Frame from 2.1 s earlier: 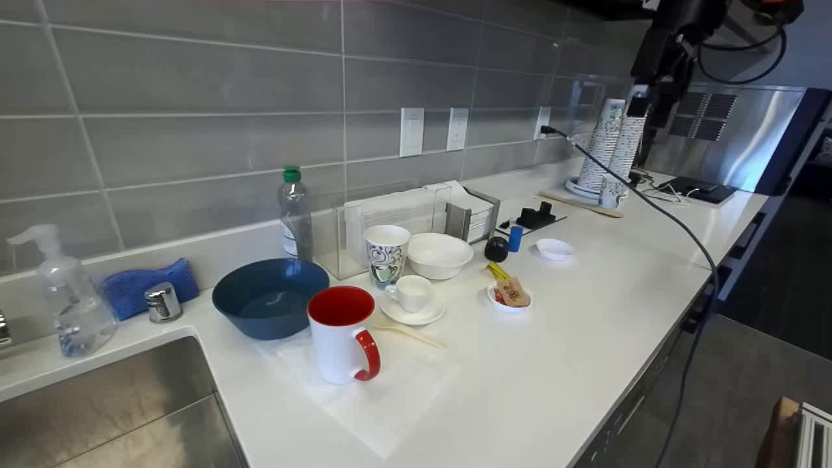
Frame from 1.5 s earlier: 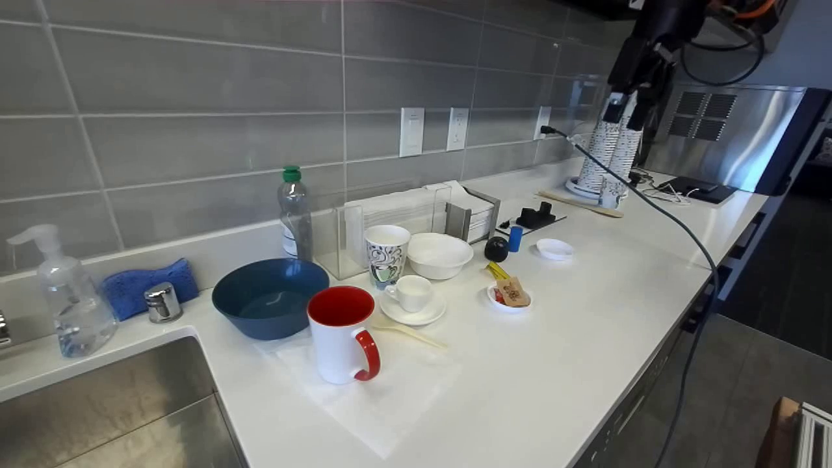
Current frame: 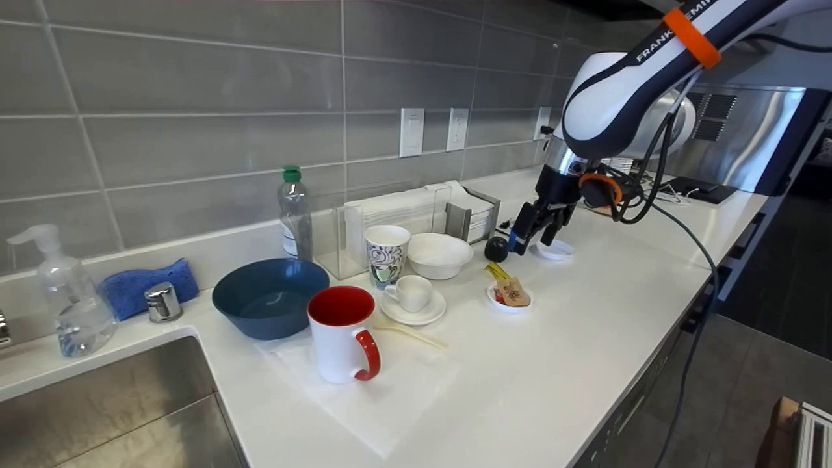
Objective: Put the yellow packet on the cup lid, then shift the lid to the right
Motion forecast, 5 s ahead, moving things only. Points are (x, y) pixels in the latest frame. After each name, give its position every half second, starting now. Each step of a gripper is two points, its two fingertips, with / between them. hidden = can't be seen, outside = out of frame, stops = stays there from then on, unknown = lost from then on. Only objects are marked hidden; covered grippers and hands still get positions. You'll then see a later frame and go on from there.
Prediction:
gripper: (544, 244)/(519, 253) (528, 253)/(503, 262) (506, 266)/(486, 273) (503, 265)/(485, 271) (497, 265)/(487, 268) (494, 266)/(489, 267) (492, 264)/(492, 264) (493, 247)/(493, 247) (489, 253)/(489, 253) (497, 268)/(497, 269) (495, 270)/(495, 270)

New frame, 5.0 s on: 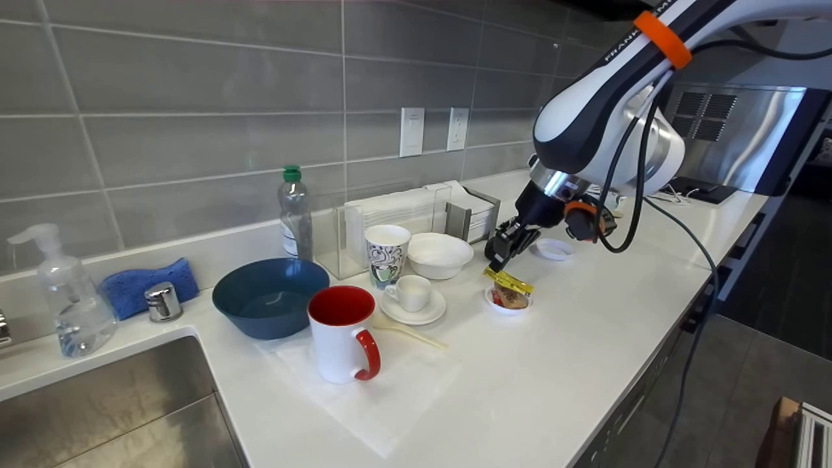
gripper: (495, 270)/(495, 270) (493, 277)/(493, 277) (495, 284)/(492, 285) (502, 277)/(486, 283) (512, 262)/(487, 269) (529, 253)/(506, 258) (531, 254)/(511, 255) (521, 269)/(508, 268) (511, 278)/(506, 278) (511, 283)/(505, 283) (510, 285)/(508, 285)

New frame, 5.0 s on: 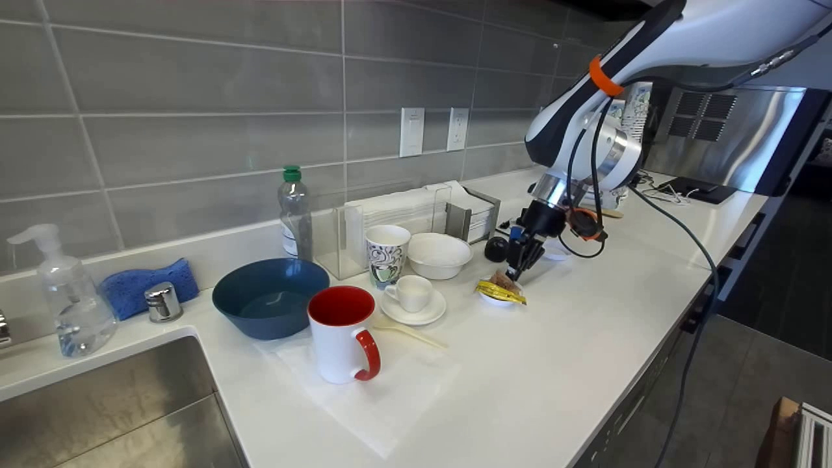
yellow packet: (502, 292) (500, 292) (500, 289) (501, 285) (502, 280) (510, 253) (518, 233) (525, 223) (531, 212) (540, 221) (547, 233)
white cup lid: (499, 294) (498, 294) (499, 291) (499, 286) (500, 281) (509, 255) (519, 237) (528, 227) (538, 217) (549, 227) (556, 240)
brown paper packet: (503, 285) (502, 285) (503, 281) (504, 276) (506, 271) (514, 246) (523, 228) (531, 219) (540, 210) (549, 220) (556, 232)
gripper: (510, 285)/(508, 285) (510, 286)/(509, 286) (509, 286)/(509, 286) (510, 278)/(509, 278) (512, 272)/(512, 272) (521, 254)/(521, 254) (534, 223)/(533, 223) (542, 213)/(541, 212) (554, 218)/(554, 217) (575, 229)/(574, 229) (573, 242)/(572, 242)

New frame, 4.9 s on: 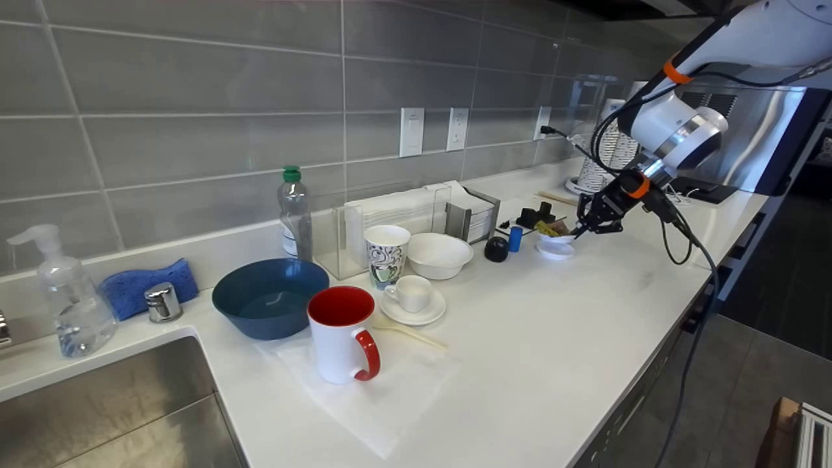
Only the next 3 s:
gripper: (574, 239)/(573, 239) (572, 249)/(572, 249) (574, 252)/(568, 248) (577, 244)/(558, 228) (573, 222)/(551, 204) (555, 210)/(534, 199) (554, 202)/(542, 202)

